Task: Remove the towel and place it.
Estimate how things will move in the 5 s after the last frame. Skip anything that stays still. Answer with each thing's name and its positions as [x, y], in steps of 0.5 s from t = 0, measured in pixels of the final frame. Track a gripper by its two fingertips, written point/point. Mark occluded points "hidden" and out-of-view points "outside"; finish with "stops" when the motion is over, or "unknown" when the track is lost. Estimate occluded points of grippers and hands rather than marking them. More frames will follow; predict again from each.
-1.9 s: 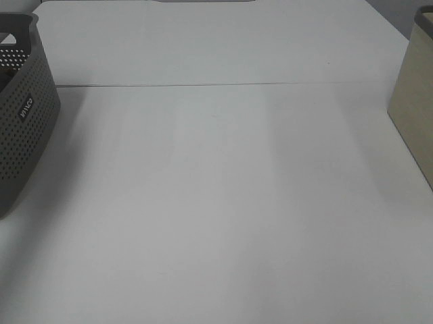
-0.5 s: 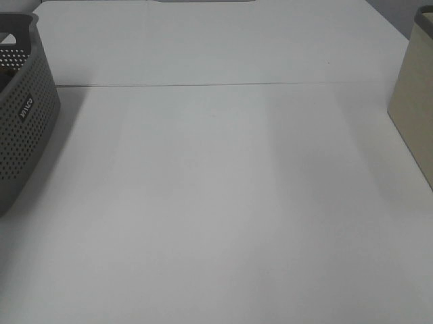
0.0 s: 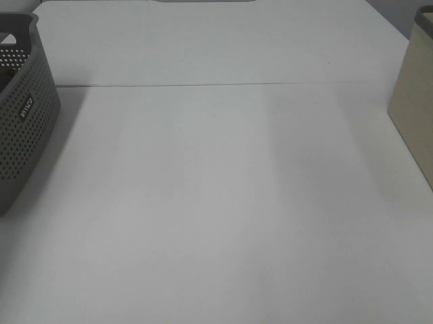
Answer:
dark grey towel: [3, 81] [3, 81] [3, 79] [5, 70] [15, 53] [71, 47] [108, 52] [123, 55] [129, 58] stops
right gripper: outside outside outside outside outside outside [315, 109]/[316, 92] [205, 128]/[204, 114] [168, 110]/[169, 96] [173, 113]/[172, 100] [184, 115]/[181, 105]

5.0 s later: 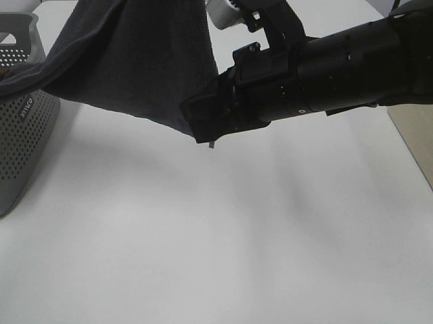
dark grey towel: [130, 61] [137, 52] [144, 43] [129, 61] [261, 68] [226, 69] [202, 65] [211, 53] [220, 45] [223, 46] [213, 49]

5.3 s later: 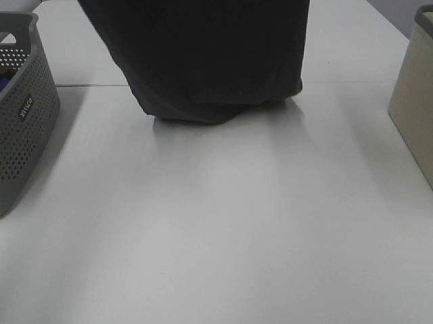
dark grey towel: [204, 53] [202, 92] [213, 144] [214, 206] [206, 239] [204, 236] stops
left gripper: outside outside [23, 164]/[32, 155] [27, 257]/[37, 246] outside outside outside outside outside outside outside
right gripper: outside outside [372, 100]/[379, 109] [379, 216]/[386, 224] [382, 305]/[390, 313] outside outside outside outside outside outside

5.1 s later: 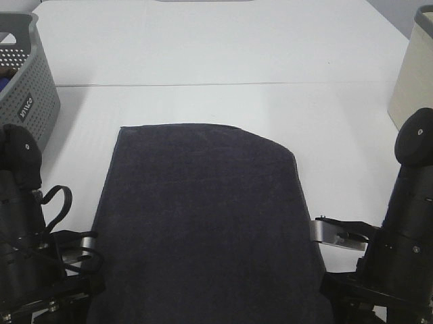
left gripper: outside outside outside [40, 123]/[86, 129] [78, 99]/[124, 105] [84, 120]/[130, 121] [101, 131]/[141, 126] [115, 135]/[152, 128] [123, 139]/[159, 130] [144, 142]/[170, 137] [151, 140]/[156, 138]
right gripper: outside outside outside [365, 119]/[420, 122] [340, 105]/[386, 116] [313, 114]/[350, 125] [293, 120]/[323, 134] [277, 124]/[304, 139] [259, 129]/[284, 142] [237, 145]/[256, 143] [246, 144]/[249, 144]

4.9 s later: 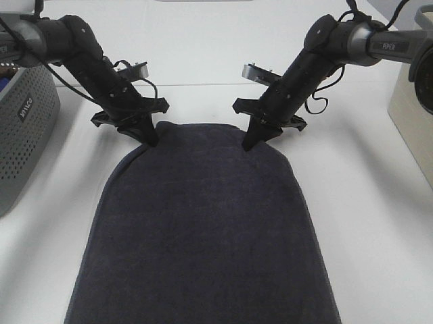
dark grey towel: [204, 234] [212, 222] [220, 210] [226, 204] [225, 207] [225, 210] [225, 212] [225, 214] stops
left gripper: [152, 144]/[156, 142] [151, 114]/[155, 112] [150, 84]/[154, 81] [150, 65]/[155, 62] [153, 68]/[157, 65] [156, 72]/[160, 68] [160, 72]/[164, 68] [166, 72]/[170, 65] [164, 78]/[171, 69] [160, 71]/[169, 57] [157, 83]/[164, 64]
right gripper: [245, 148]/[248, 148] [250, 117]/[253, 118] [256, 86]/[258, 89] [258, 66]/[261, 71] [257, 69]/[259, 74] [255, 72]/[258, 78] [251, 75]/[256, 82] [243, 71]/[254, 83] [242, 54]/[253, 68] [242, 66]/[252, 79] [244, 80]/[253, 92]

